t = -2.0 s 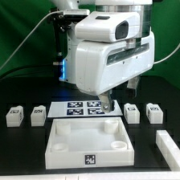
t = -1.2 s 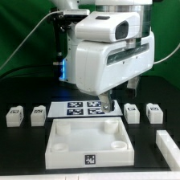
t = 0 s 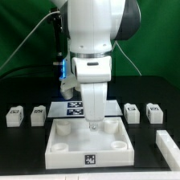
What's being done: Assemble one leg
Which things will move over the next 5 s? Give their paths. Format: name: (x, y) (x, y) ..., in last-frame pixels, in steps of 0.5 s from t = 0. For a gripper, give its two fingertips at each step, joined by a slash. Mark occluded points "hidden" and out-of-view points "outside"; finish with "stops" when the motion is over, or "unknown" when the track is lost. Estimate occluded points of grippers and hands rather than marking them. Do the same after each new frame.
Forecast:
white square tabletop: (89, 143) (89, 143) (88, 145) (89, 147) (93, 148) (110, 153) (119, 155) (122, 155) (125, 155) stops
gripper: (94, 128)/(91, 115) (93, 133)/(91, 120) (92, 129)/(92, 124) (92, 127)/(92, 126) (92, 127)/(92, 126) (112, 134)/(112, 133) (120, 135)/(119, 134) (123, 135)/(123, 134) (124, 141)/(120, 129) (124, 142)/(120, 128) (124, 140)/(122, 126)

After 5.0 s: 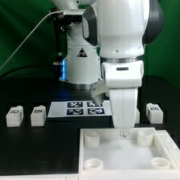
gripper: (124, 140)/(122, 126) (141, 121)/(152, 111) (148, 112)/(172, 106) (151, 111)/(178, 107) (147, 107)/(173, 105) (148, 107)/(174, 105) (147, 111)/(173, 111) (146, 113)/(172, 114) (148, 115)/(173, 116) (155, 115)/(166, 115) (155, 115)/(166, 115)

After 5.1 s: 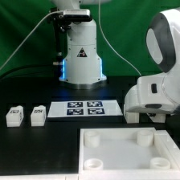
white table leg with tags: (156, 113) (154, 107) (150, 90) (148, 86) (143, 82) (152, 94) (159, 106) (160, 120) (162, 134) (161, 142) (162, 142)
gripper: (155, 115)/(166, 116) (155, 115)/(167, 115) (143, 83)/(157, 82) (146, 81)/(160, 79) (134, 62)/(151, 60) (134, 68)/(151, 66) (149, 89)/(167, 86) (151, 102)/(169, 99) (153, 119)/(171, 116) (151, 127)/(169, 125) (153, 127)/(171, 125)

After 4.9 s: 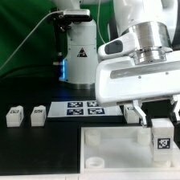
gripper: (153, 127)/(171, 125) (141, 130)/(178, 126) (141, 130)/outside (141, 131)/outside (146, 123)/outside (141, 133)/outside (146, 137)/outside (153, 137)/(176, 134) (155, 137)/(174, 137) (155, 135)/(167, 140) (159, 135)/(163, 143)

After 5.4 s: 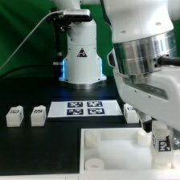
gripper: (154, 133)/(168, 145) (147, 134)/outside (137, 140)/(177, 135) (148, 138)/(168, 137) (148, 137)/(164, 141) (154, 133)/(159, 141) (150, 129)/(166, 145) (148, 130)/outside (143, 137)/outside (152, 136)/(176, 137) (154, 134)/(169, 140)

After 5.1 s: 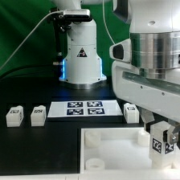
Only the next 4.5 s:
gripper: (155, 134)/(168, 141) (161, 132)/(165, 142) (159, 128)/(175, 145) (150, 131)/outside (145, 137)/outside (153, 138)/(178, 137) (155, 136)/(173, 139) (156, 135)/(164, 142) (158, 133)/(165, 144) (152, 132)/outside

